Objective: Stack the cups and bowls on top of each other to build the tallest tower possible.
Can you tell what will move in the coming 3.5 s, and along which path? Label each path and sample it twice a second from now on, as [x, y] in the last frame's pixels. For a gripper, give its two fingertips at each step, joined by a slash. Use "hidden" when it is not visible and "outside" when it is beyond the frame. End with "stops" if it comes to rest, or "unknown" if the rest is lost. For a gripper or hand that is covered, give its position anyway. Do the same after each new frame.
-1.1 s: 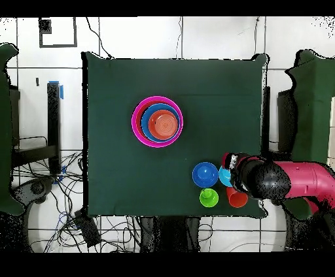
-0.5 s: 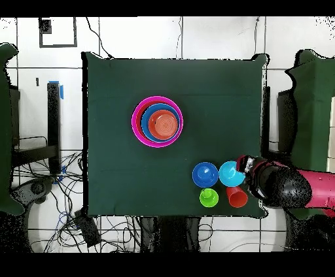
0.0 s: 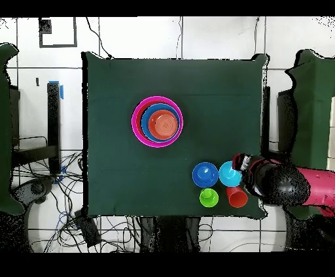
gripper: [240, 156]/[251, 160] [212, 148]/[223, 150] [198, 148]/[208, 150] [195, 149]/[205, 151] [193, 152]/[203, 155] [201, 149]/[211, 152] [233, 155]/[242, 158] [239, 158]/[249, 162]

